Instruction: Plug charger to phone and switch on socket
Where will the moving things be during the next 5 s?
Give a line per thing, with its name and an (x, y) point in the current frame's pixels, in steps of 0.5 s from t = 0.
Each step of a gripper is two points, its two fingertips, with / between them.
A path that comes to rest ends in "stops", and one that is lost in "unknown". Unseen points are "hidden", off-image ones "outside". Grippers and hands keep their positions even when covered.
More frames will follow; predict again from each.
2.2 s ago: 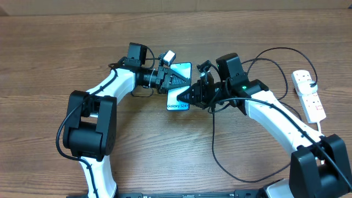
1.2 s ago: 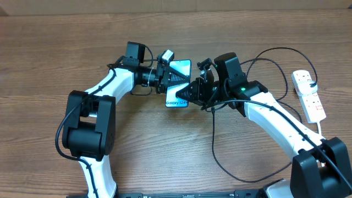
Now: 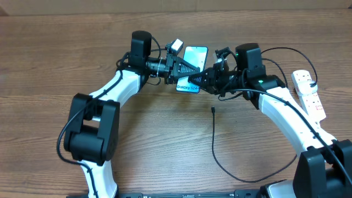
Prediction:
Galaxy S24+ phone: (192, 69) (190, 69) (191, 68) (193, 71) (195, 71) (195, 71) (190, 73) (182, 84) (171, 98) (162, 107) (157, 112)
robot's left gripper: (198, 75)/(199, 73) (199, 73)/(200, 71) (201, 71)/(201, 71) (203, 72)/(203, 72) (204, 72)/(204, 72) (206, 72)/(206, 72) (199, 75)/(199, 75) (191, 87)/(191, 87) (176, 97)/(176, 97) (165, 107)/(165, 107) (160, 112)/(160, 112)
robot's right gripper: (191, 82)/(191, 82) (188, 84)/(188, 85) (189, 85)/(189, 85) (191, 88)/(191, 88) (187, 89)/(193, 94) (193, 92)/(201, 97) (197, 89)/(207, 90) (201, 100)/(217, 105) (224, 112)/(224, 112) (233, 126)/(233, 126) (233, 125)/(233, 125)

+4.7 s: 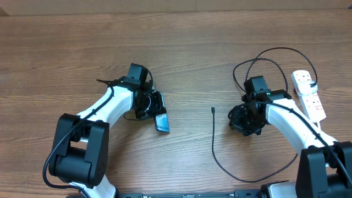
robot's right gripper: (233, 128)/(233, 128) (232, 121)/(232, 121) (231, 127)/(232, 127) (231, 126)/(231, 126) (228, 126)/(230, 126) (220, 101)/(227, 101) (212, 109)/(222, 109) (211, 111)/(221, 111) (210, 111)/(219, 111) (214, 113)/(220, 113) (214, 113)/(218, 113)

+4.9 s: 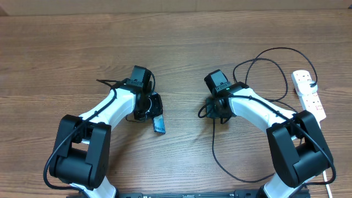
Galaxy S24+ phone: (156, 113) (156, 113) (156, 113) (156, 113) (156, 113) (156, 113) (160, 112) (166, 103) (167, 90) (170, 77) (171, 71)
black charger cable: (262, 109) (262, 109) (262, 109) (262, 109) (262, 109) (262, 109) (262, 110) (260, 110) (256, 111) (250, 111) (245, 109)
robot's left gripper: (159, 113)/(159, 113) (159, 113)/(159, 113) (159, 113)/(159, 113) (159, 113)/(159, 113) (159, 113)/(159, 113) (159, 113)/(159, 113) (159, 113)/(159, 113) (175, 106)/(175, 106) (176, 90)/(176, 90) (178, 70)/(178, 70) (180, 70)/(180, 70)
robot's right gripper: (214, 113)/(218, 113) (213, 113)/(218, 113) (213, 113)/(218, 113) (213, 113)/(218, 113) (212, 113)/(218, 113) (214, 114)/(214, 114) (215, 115)/(215, 115) (205, 111)/(205, 111) (196, 123)/(196, 123) (184, 124)/(184, 124) (172, 115)/(172, 115)

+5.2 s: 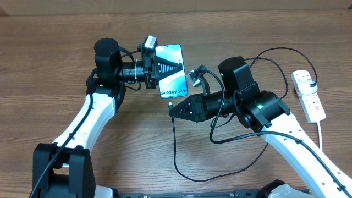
robot's right gripper: (172, 113)/(172, 113) (177, 106)/(177, 106) stops

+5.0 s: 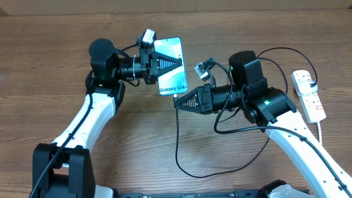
robot's left gripper: (181, 65)/(181, 65) (183, 65)/(183, 65) (183, 66)/(183, 66) (183, 66)/(183, 66) (180, 65)/(180, 65) (180, 65)/(180, 65) (179, 62)/(179, 62) (178, 61)/(178, 61) (176, 59)/(176, 59) (177, 59)/(177, 59) (185, 69)/(185, 69)
robot's right gripper: (177, 105)/(177, 105) (177, 105)/(177, 105) (177, 105)/(177, 105) (177, 106)/(177, 106) (180, 101)/(180, 101) (180, 101)/(180, 101) (180, 99)/(180, 99) (175, 97)/(175, 97) (175, 92)/(175, 92) (175, 89)/(175, 89) (174, 83)/(178, 84)

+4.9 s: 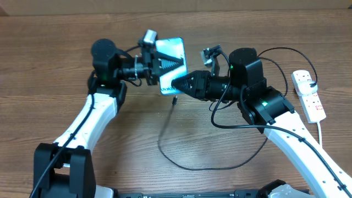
Galaxy S24+ phone: (172, 66) (167, 66) (153, 77) (137, 95) (127, 104) (124, 107) (124, 108) (124, 107) (124, 107) (125, 107) (133, 103)
black charger cable: (240, 105) (240, 103) (239, 102) (239, 102) (239, 102) (243, 103) (250, 103) (250, 105) stops
robot's left gripper: (183, 66)/(183, 66) (180, 67)/(180, 67) (161, 73)/(161, 73) (142, 95)/(142, 95) (127, 104)/(127, 104) (126, 107)/(127, 107) (126, 109)/(126, 109) (126, 108)/(126, 108) (126, 108)/(126, 108) (126, 108)/(126, 108) (137, 106)/(137, 106)
robot's right gripper: (174, 84)/(178, 85) (178, 90)/(186, 92) (181, 97)/(194, 98) (163, 116)/(177, 115) (161, 109)/(170, 108) (168, 98)/(170, 97) (202, 100)/(202, 100) (196, 108)/(202, 107) (198, 103)/(204, 102) (199, 101)/(202, 101) (198, 105)/(199, 105)

